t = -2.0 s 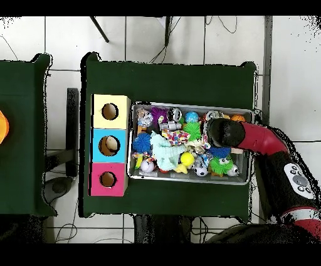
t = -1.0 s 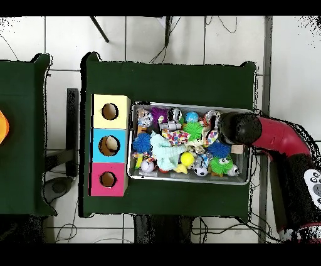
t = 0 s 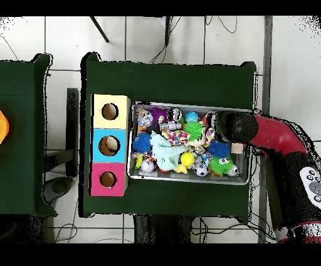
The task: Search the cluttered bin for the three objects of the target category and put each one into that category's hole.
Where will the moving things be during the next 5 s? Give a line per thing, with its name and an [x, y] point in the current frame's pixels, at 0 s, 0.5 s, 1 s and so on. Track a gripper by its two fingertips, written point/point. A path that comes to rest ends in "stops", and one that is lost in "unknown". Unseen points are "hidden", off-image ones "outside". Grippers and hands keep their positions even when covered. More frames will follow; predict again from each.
gripper: [211, 119]/[221, 119] [209, 115]/[219, 115] [207, 114]/[217, 115] [205, 116]/[215, 116] [211, 132]/[221, 133] [214, 149]/[225, 151] [200, 159]/[211, 160] [192, 158]/[202, 158] [189, 161]/[199, 161] [195, 165]/[204, 165] [198, 165]/[208, 166]

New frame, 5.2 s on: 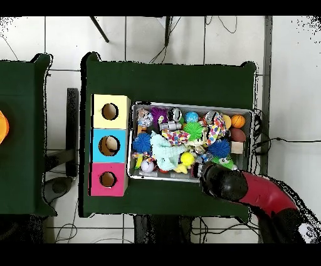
gripper: [197, 166]/[206, 167] [191, 168]/[200, 168] [188, 170]/[197, 170] [193, 170]/[202, 171] [198, 171]/[207, 171] [196, 170]/[205, 171] [196, 167]/[205, 168] [201, 163]/[210, 164] [206, 156]/[216, 157] [204, 150]/[214, 152] [197, 147]/[206, 148]

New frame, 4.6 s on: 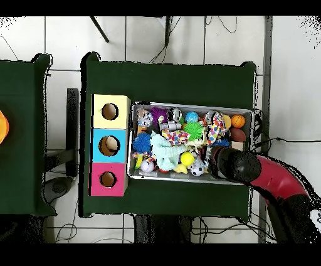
gripper: [203, 149]/[212, 151] [196, 147]/[205, 148] [198, 148]/[207, 150] [205, 148]/[214, 151] [213, 147]/[222, 152] [214, 148]/[223, 153] [215, 146]/[223, 152] [211, 153]/[218, 160] [205, 161]/[212, 168] [208, 163]/[215, 170] [207, 168]/[213, 176]

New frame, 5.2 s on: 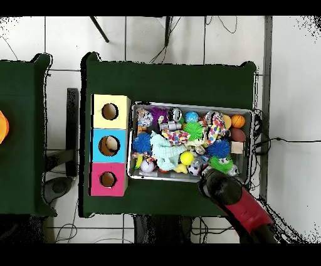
gripper: [204, 170]/[210, 177] [205, 168]/[211, 175] [203, 167]/[209, 174] [198, 165]/[205, 172] [201, 163]/[208, 170] [202, 163]/[209, 170] [202, 159]/[209, 166] [198, 149]/[205, 156] [199, 142]/[203, 151] [202, 140]/[205, 149] [203, 142]/[207, 150]

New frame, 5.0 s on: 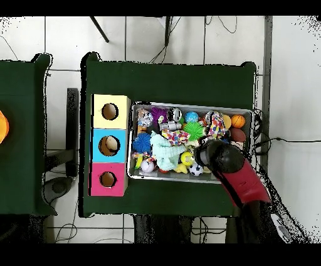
gripper: [203, 141]/[206, 150] [204, 142]/[208, 151] [207, 142]/[211, 152] [211, 144]/[215, 154] [221, 155]/[224, 165] [220, 163]/[222, 173] [208, 163]/[211, 173] [201, 166]/[204, 175] [200, 166]/[203, 175] [199, 168]/[202, 177] [198, 170]/[201, 179]

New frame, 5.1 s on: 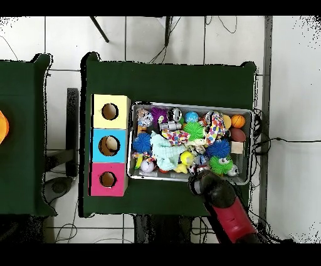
gripper: [198, 169]/[200, 178] [197, 169]/[200, 177] [193, 168]/[196, 177] [191, 171]/[194, 181] [199, 170]/[202, 180] [205, 163]/[209, 173] [213, 159]/[216, 168] [214, 156]/[216, 165] [209, 151]/[212, 160] [202, 148]/[205, 157] [197, 146]/[200, 155]

